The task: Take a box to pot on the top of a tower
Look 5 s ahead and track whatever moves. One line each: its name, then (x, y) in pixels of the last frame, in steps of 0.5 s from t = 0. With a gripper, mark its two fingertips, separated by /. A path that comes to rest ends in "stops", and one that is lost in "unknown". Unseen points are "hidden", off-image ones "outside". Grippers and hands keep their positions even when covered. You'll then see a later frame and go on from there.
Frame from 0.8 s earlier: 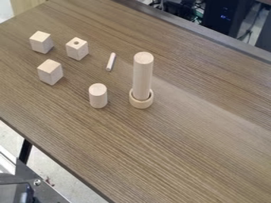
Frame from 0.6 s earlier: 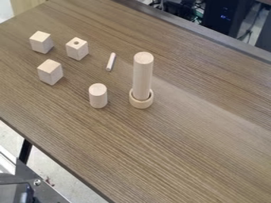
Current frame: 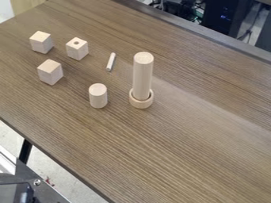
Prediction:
wooden cube with a hole: (77, 48) (77, 48) (78, 48) (78, 49) (78, 48) (61, 30) (48, 20) (41, 19) (37, 20) (36, 24) (36, 27)
black robot gripper: outside (49, 30)/(67, 40) (57, 35)/(74, 45) (65, 41)/(81, 51) (70, 44)/(85, 53) (52, 29)/(68, 35) (38, 20)/(56, 24) (32, 19)/(49, 24) (27, 19)/(45, 25) (26, 23)/(44, 29) (26, 26)/(43, 32)

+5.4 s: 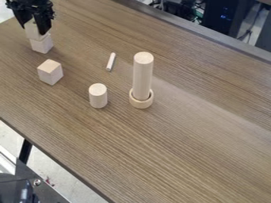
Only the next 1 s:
black robot gripper: (26, 27)/(44, 33) (28, 24)/(48, 29) (29, 20)/(52, 25)

